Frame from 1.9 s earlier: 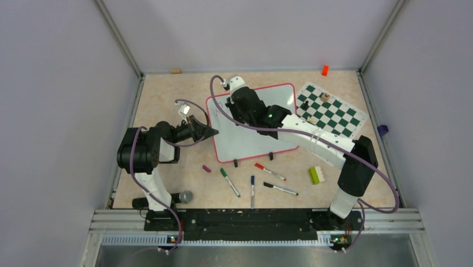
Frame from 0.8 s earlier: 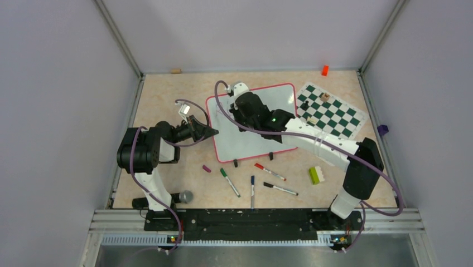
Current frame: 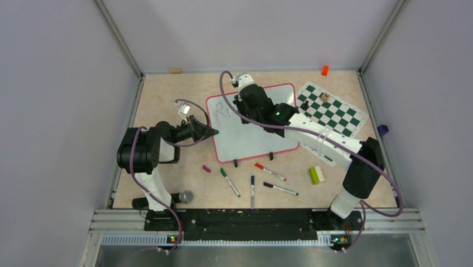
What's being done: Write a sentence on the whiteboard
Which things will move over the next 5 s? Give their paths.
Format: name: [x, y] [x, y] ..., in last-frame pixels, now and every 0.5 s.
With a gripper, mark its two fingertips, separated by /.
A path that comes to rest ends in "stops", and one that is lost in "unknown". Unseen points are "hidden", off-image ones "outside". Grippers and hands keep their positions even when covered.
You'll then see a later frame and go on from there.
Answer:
robot's right gripper: [240, 112]/[242, 111] [239, 115]/[240, 114] [246, 117]/[247, 116] [244, 123]/[245, 122] [248, 111]/[249, 110] [249, 114]/[250, 113] [248, 113]/[249, 112] [251, 112]/[252, 112] [251, 107]/[252, 107] [247, 111]/[248, 110] [249, 116]/[251, 116]

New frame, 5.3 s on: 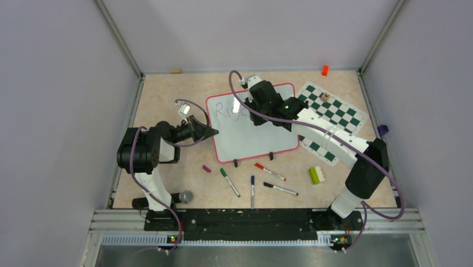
robot's right gripper: [253, 117]/[254, 116] [258, 110]/[259, 109] [261, 115]/[262, 115] [258, 118]/[259, 117] [272, 105]/[273, 104] [270, 108]/[271, 108] [267, 110]/[269, 109] [259, 128]/[261, 128] [259, 134]/[260, 134] [273, 123]/[275, 123] [263, 131]/[265, 131]

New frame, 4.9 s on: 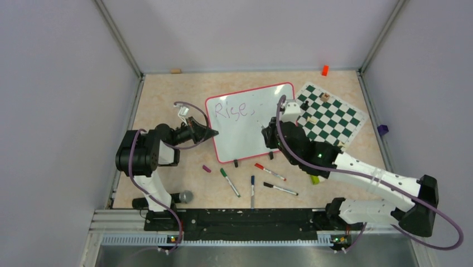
purple marker: [266, 132] [257, 133] hidden hidden hidden hidden hidden hidden hidden hidden hidden
robot's right gripper: [264, 130]/[266, 130] [254, 132]/[256, 131] [231, 134]/[232, 133] [233, 133]/[234, 133] [230, 133]/[231, 133] [230, 132]/[232, 132] [228, 136]/[229, 135] [232, 137]/[233, 137] [234, 132]/[235, 132] [237, 129]/[238, 128] [236, 134]/[237, 133]

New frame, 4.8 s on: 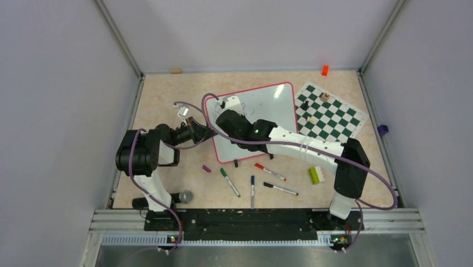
robot's right gripper: [235, 131]/[236, 130] [239, 135]/[240, 134] [238, 129]/[240, 128] [237, 132]/[238, 131] [240, 129]/[241, 128] [241, 127]/[243, 127] [245, 134]/[246, 133] [244, 129]/[245, 129] [245, 128]/[246, 128] [248, 132]/[250, 131] [251, 132]/[252, 132]

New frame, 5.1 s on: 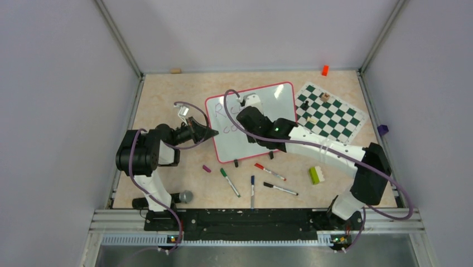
robot's right gripper: [252, 131]/[253, 131] [256, 124]/[257, 124] [253, 127]/[255, 126] [250, 126]/[252, 126] [250, 130]/[251, 129] [253, 130]/[255, 129] [253, 127]/[255, 126] [254, 131]/[255, 131] [255, 134]/[256, 134] [257, 133]/[258, 133] [261, 124]/[262, 124]

